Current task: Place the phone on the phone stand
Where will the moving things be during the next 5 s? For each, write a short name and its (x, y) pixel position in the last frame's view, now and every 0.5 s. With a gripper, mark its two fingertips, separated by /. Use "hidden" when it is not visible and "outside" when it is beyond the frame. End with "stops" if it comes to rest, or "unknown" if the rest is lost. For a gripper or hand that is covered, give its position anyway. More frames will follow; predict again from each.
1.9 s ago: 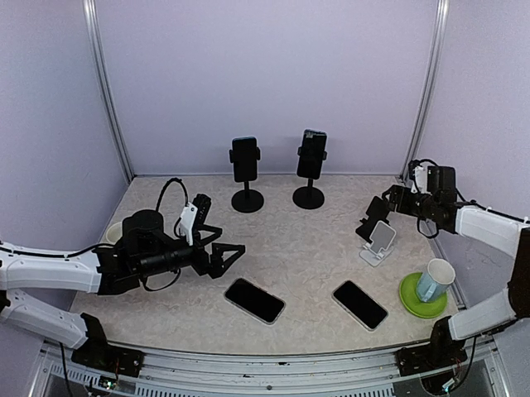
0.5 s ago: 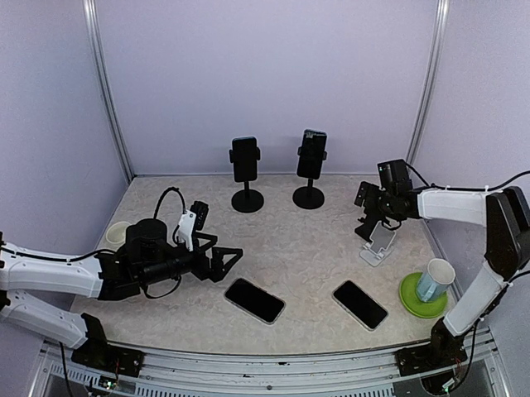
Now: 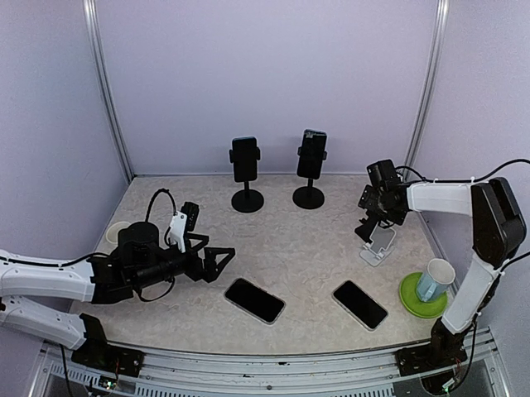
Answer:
black folding phone stand: (373, 219) (373, 219) (372, 217) (369, 204) (362, 187) (361, 187) (364, 193) stops
robot's right gripper: (368, 200)/(395, 213) (369, 201)/(392, 212) (370, 201)/(386, 208) (359, 183)/(376, 185) (354, 171)/(369, 169) (350, 176)/(364, 173) (355, 179)/(370, 176) (353, 181)/(374, 177) (367, 169)/(393, 170) (373, 220)/(394, 221) (379, 230)/(395, 231)

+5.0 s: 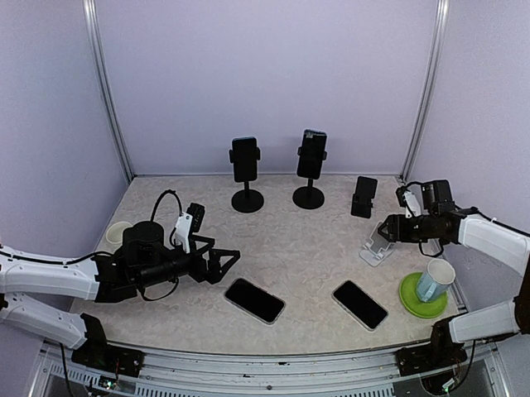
white folding phone stand: (378, 244) (378, 244) (378, 243) (362, 232) (343, 224) (305, 232) (282, 239) (271, 246) (268, 255) (262, 253) (246, 241)
robot's left gripper: (215, 242)/(239, 254) (215, 242)/(239, 255) (215, 243)/(240, 255) (219, 245)/(243, 258) (234, 239)/(260, 252) (255, 233)/(282, 248) (261, 231)/(292, 247) (259, 231)/(290, 250) (259, 233)/(288, 252) (264, 237)/(284, 251) (259, 237)/(279, 251)
robot's right gripper: (379, 230)/(395, 231) (385, 230)/(397, 232) (386, 229)/(390, 230) (381, 224)/(381, 224) (355, 210)/(356, 210) (315, 220)/(315, 220) (293, 221)/(293, 221) (280, 230)/(280, 230) (276, 238)/(277, 238) (277, 239)/(277, 239) (266, 236)/(288, 223)

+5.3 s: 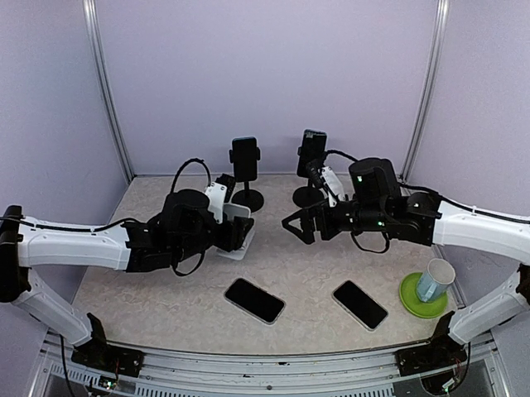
white folding phone stand: (236, 232) (192, 202) (192, 201) (192, 201) (196, 197) (200, 195) (201, 199) stops
robot's left gripper: (230, 214)/(251, 221) (178, 188)/(199, 186) (169, 186)/(188, 182) (179, 190)/(197, 187) (186, 190)/(203, 187) (190, 186)/(208, 183) (191, 188)/(210, 185) (186, 187)/(213, 184) (179, 181)/(209, 175) (186, 200)/(219, 196) (175, 215)/(209, 212)
robot's right gripper: (283, 223)/(310, 211) (304, 253)/(332, 237) (316, 248)/(345, 232) (327, 237)/(356, 225) (326, 239)/(354, 227) (325, 240)/(353, 228) (326, 238)/(354, 226) (325, 245)/(352, 232) (329, 275)/(356, 260) (336, 293)/(363, 275) (337, 304)/(362, 285)

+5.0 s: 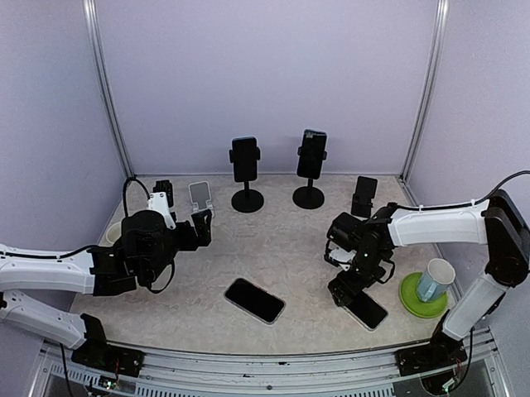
black smartphone: (359, 304) (359, 304) (359, 304) (355, 282) (360, 244) (365, 216) (370, 196) (370, 182) (367, 180) stops
robot's left gripper: (175, 215)/(209, 212) (173, 215)/(207, 212) (172, 216)/(206, 213) (170, 218)/(204, 215) (171, 221)/(205, 219) (170, 223)/(205, 220) (167, 224)/(201, 220) (165, 225)/(199, 221) (160, 225)/(193, 221) stops
robot's right gripper: (337, 304)/(362, 285) (339, 309)/(362, 290) (340, 306)/(358, 291) (332, 279)/(352, 264) (340, 233)/(364, 224) (359, 196)/(384, 194) (367, 180)/(391, 183) (366, 168)/(389, 174) (362, 166)/(383, 173) stops

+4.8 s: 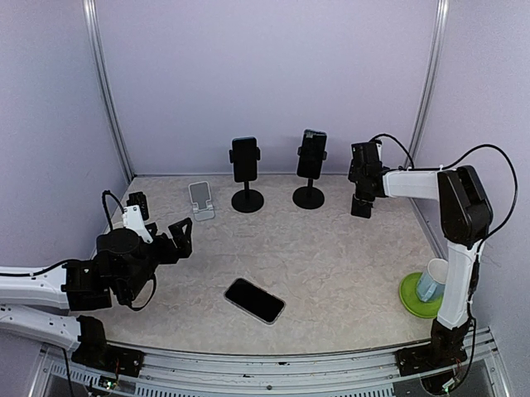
robot's left gripper: (156, 225)/(190, 220) (156, 226)/(190, 222) (156, 227)/(189, 223) (155, 228)/(189, 224) (155, 228)/(188, 224) (157, 229)/(190, 225) (162, 235)/(195, 231) (155, 242)/(187, 232) (150, 247)/(180, 234) (149, 248)/(177, 233) (146, 250)/(173, 233)
robot's right gripper: (361, 167)/(382, 173) (358, 170)/(379, 176) (358, 170)/(378, 176) (357, 170)/(380, 176) (357, 164)/(384, 172) (355, 157)/(384, 163) (318, 183)/(348, 178) (266, 265)/(285, 238) (265, 311)/(280, 282) (264, 328)/(279, 299) (260, 325)/(276, 295)

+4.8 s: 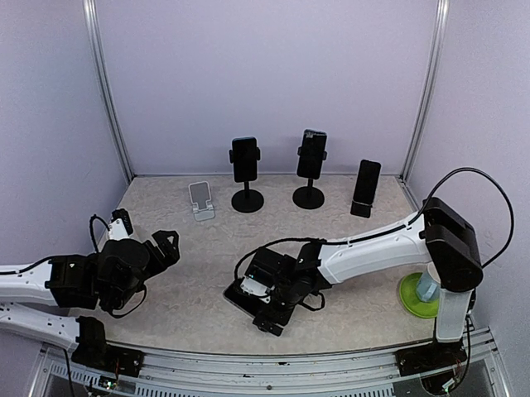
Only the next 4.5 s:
black smartphone: (253, 300) (255, 290) (255, 289) (255, 289) (241, 286) (229, 280) (219, 275) (215, 275) (210, 275) (208, 275)
robot's left gripper: (148, 250)/(176, 234) (141, 246)/(163, 225) (152, 252)/(174, 231) (155, 253)/(175, 231) (155, 257)/(175, 234) (148, 258)/(162, 232) (159, 258)/(178, 234) (163, 251)/(180, 226) (165, 255)/(184, 231) (178, 246)/(209, 234)
robot's right gripper: (261, 329)/(277, 299) (263, 310)/(272, 293) (270, 292)/(287, 269) (300, 287)/(319, 265) (270, 302)/(288, 273) (218, 303)/(234, 273) (243, 281)/(260, 259) (237, 295)/(251, 281) (215, 305)/(227, 289) (240, 303)/(251, 285)

